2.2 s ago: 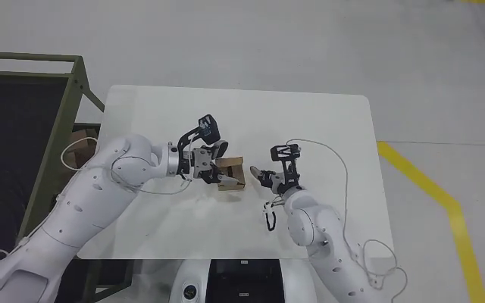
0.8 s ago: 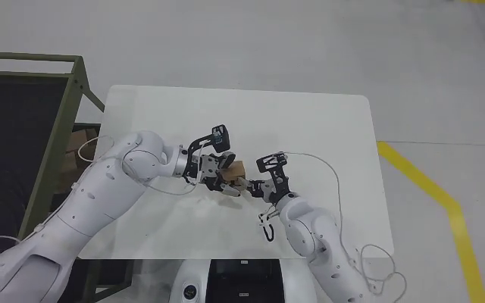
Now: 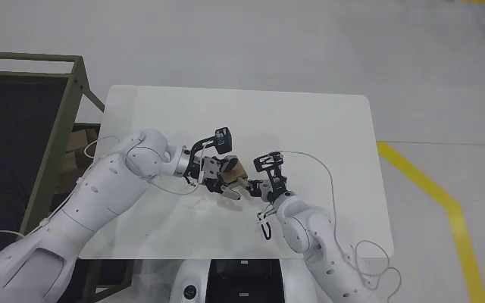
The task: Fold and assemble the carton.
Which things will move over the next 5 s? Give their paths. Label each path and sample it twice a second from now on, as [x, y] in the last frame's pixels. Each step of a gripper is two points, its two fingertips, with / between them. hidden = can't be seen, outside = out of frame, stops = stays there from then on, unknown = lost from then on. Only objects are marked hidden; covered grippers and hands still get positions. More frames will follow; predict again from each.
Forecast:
robot's right gripper: [236, 180]/[275, 166] [236, 180]/[275, 167] [234, 185]/[272, 168] [232, 182]/[272, 166] [232, 181]/[272, 166] [232, 181]/[272, 166] [233, 182]/[272, 167] [235, 177]/[275, 166] [236, 171]/[275, 164] [237, 169]/[276, 162] [248, 174]/[286, 166]

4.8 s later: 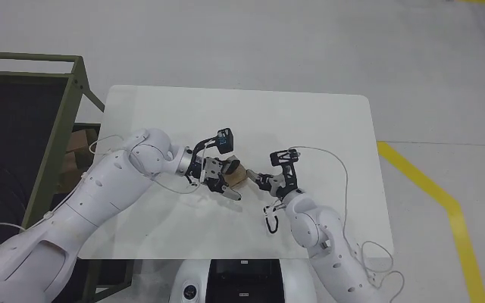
robot's left gripper: [237, 166]/[238, 201] [237, 165]/[239, 200] [238, 165]/[239, 200] [237, 164]/[238, 199] [237, 164]/[238, 199] [231, 161]/[233, 195] [231, 163]/[232, 196] [224, 155]/[226, 186] [216, 153]/[223, 178] stops
robot's right gripper: [245, 172]/[282, 164] [249, 171]/[286, 163] [245, 178]/[282, 167] [239, 176]/[278, 165] [237, 177]/[275, 165] [235, 179]/[273, 165] [231, 179]/[269, 165] stops

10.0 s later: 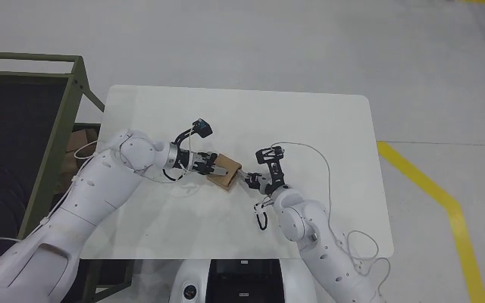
robot's left gripper: [215, 161]/[227, 174] [215, 162]/[227, 174] [215, 162]/[227, 174] [215, 162]/[227, 174] [216, 161]/[227, 174] [214, 160]/[227, 174] [206, 154]/[221, 172] stops
robot's right gripper: [235, 172]/[272, 163] [236, 171]/[273, 163] [231, 174]/[269, 163] [229, 177]/[267, 165] [229, 177]/[267, 165] [231, 177]/[268, 165] [235, 172]/[273, 161] [226, 187]/[260, 159] [228, 199]/[254, 162] [225, 200]/[246, 162] [219, 193]/[240, 156]

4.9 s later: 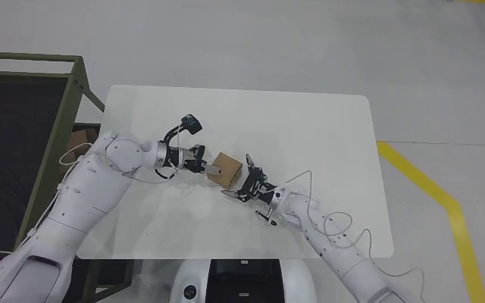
brown cardboard carton: [225, 170] [223, 170] [223, 170] [223, 170] [223, 170] [223, 170] [223, 169] [223, 169] [222, 167] [224, 161] [229, 151]
robot's left gripper: [203, 153]/[219, 173] [203, 153]/[219, 173] [205, 155]/[223, 175] [212, 156]/[227, 176] [213, 157]/[227, 178] [215, 158]/[229, 180] [215, 158]/[229, 180] [215, 158]/[229, 180] [213, 152]/[227, 173] [201, 145]/[215, 165] [188, 140]/[199, 159]
robot's right gripper: [221, 194]/[242, 157] [214, 191]/[235, 155] [214, 189]/[236, 153] [216, 190]/[235, 153] [215, 190]/[234, 153] [215, 191]/[234, 153] [215, 190]/[234, 153] [215, 183]/[229, 156] [216, 183]/[230, 156] [218, 174]/[234, 145] [221, 170]/[239, 140]

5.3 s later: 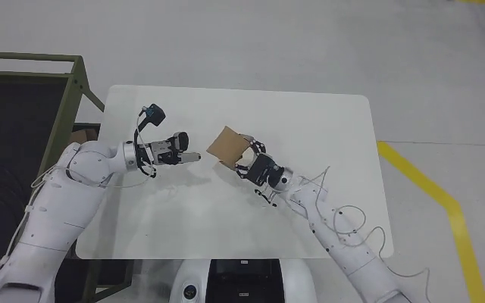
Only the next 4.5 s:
brown cardboard carton: [229, 148] [261, 115] [272, 65] [298, 53] [321, 88] [328, 106] [325, 113] [320, 126] [316, 139] [310, 140]
robot's right gripper: [219, 164]/[239, 133] [242, 135]/[285, 95] [253, 88]/[338, 34] [254, 73]/[349, 14] [280, 135]/[347, 65] [316, 158]/[359, 74] [286, 160]/[353, 84] [267, 140]/[344, 103] [278, 173]/[353, 111] [292, 181]/[336, 108]

